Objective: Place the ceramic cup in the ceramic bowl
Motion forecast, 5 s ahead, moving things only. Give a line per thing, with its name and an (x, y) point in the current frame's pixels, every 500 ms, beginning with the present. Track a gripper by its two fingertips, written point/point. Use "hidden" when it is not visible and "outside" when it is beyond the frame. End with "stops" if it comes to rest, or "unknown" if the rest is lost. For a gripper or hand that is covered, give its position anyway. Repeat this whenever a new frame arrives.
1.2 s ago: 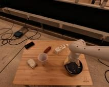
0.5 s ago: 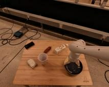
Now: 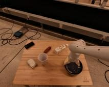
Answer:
translucent white cup: (43, 59) (43, 59) (43, 59) (43, 59) (43, 59) (43, 59) (44, 59) (46, 59) (49, 58) (57, 53) (65, 55)
robot's right gripper: (66, 65)/(78, 65) (66, 65)/(78, 65) (66, 65)/(78, 65) (62, 63)/(75, 63) (54, 60)/(67, 59) (46, 58)/(58, 56) (45, 58)/(56, 56) (48, 59)/(53, 58) (53, 57)/(53, 57) (62, 53)/(63, 53) (71, 53)/(72, 53)

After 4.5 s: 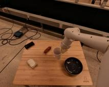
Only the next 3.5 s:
translucent white cup: (57, 53) (65, 55) (73, 57) (74, 59) (74, 61) (75, 62) stops
robot's right gripper: (62, 53)/(63, 53) (71, 53)/(72, 53) (78, 57)/(78, 57) (78, 60)/(80, 61) (75, 61)/(83, 63) (74, 61)/(84, 64) (75, 61)/(85, 63) (75, 58)/(86, 59)

